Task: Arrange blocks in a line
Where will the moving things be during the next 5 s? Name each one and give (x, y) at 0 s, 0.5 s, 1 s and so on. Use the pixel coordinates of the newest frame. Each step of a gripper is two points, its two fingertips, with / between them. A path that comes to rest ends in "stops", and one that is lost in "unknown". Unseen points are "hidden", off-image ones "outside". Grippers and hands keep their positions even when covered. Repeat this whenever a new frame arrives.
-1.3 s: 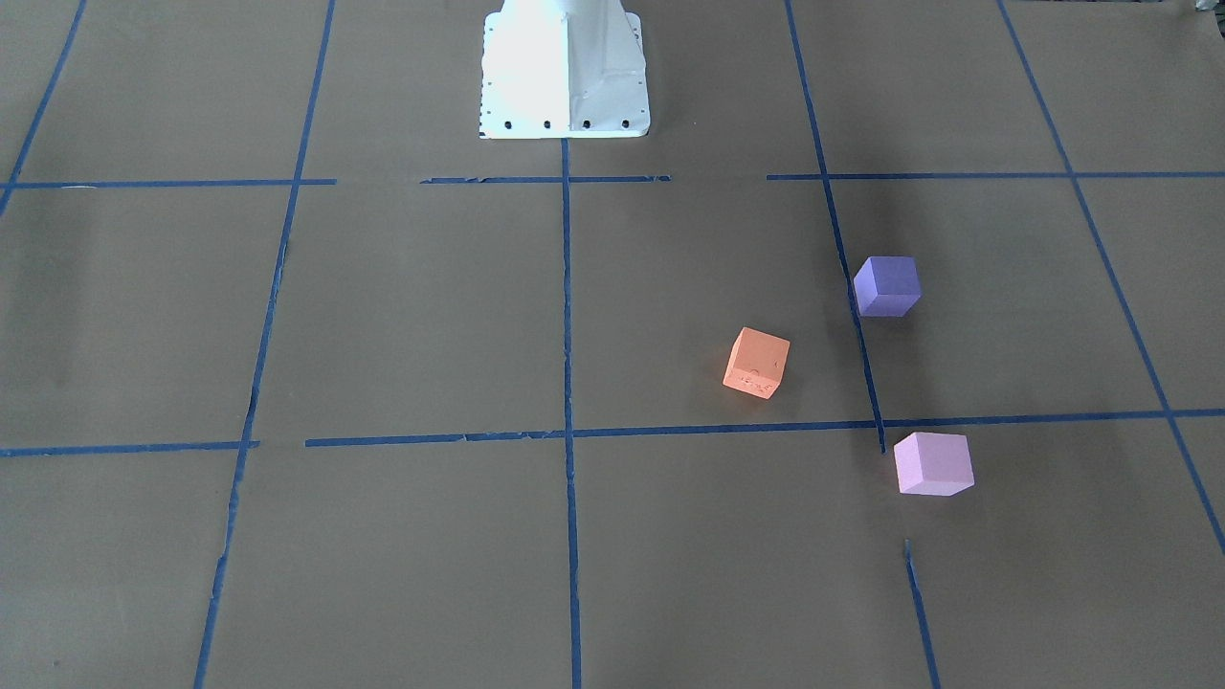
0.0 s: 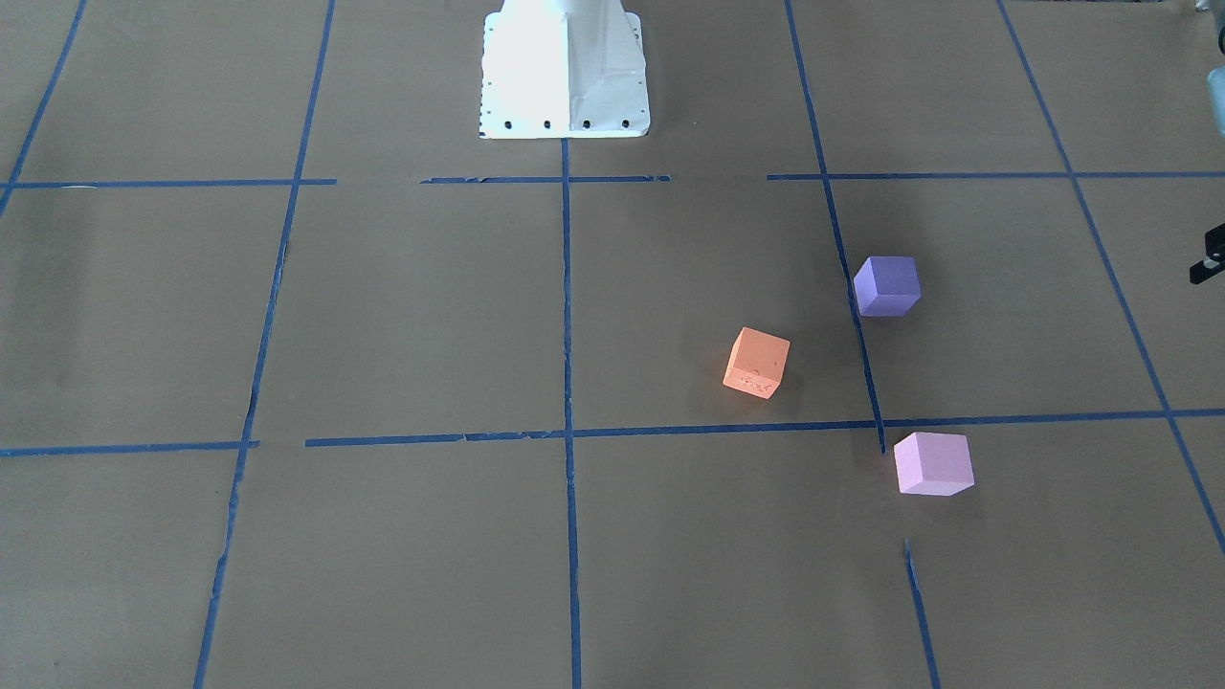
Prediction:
orange block: (756, 362) (756, 362) (756, 362) (756, 362) (756, 362) (776, 362) (824, 362) (871, 362) (888, 361) (893, 359) (898, 358)
robot's left gripper: outside/(1182, 278) (1078, 334)/(1009, 308) (874, 355)/(808, 330) (817, 378)/(751, 357) (791, 379)/(726, 359) (789, 387)/(734, 372) (783, 374)/(742, 362) (870, 374)/(828, 368) (924, 370)/(887, 368) (932, 369)/(888, 367) (992, 375)/(923, 372)

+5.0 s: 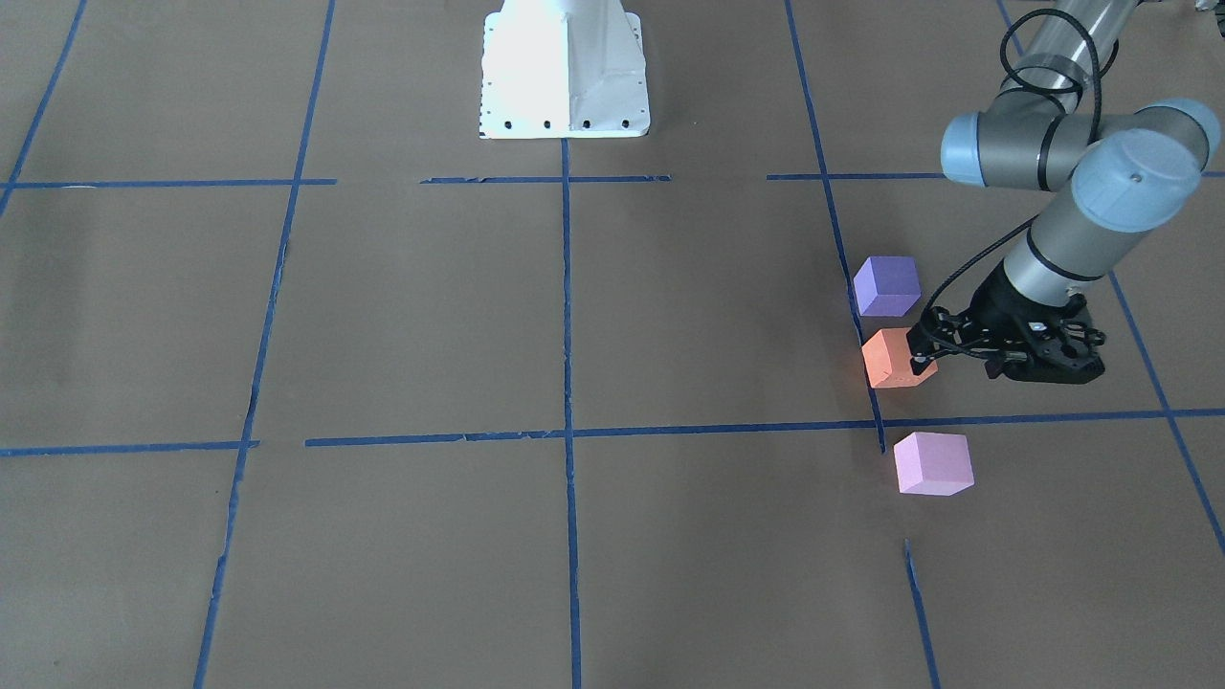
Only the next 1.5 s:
robot's left gripper: (987, 375)/(918, 372) (1199, 357)/(1118, 343) outside outside

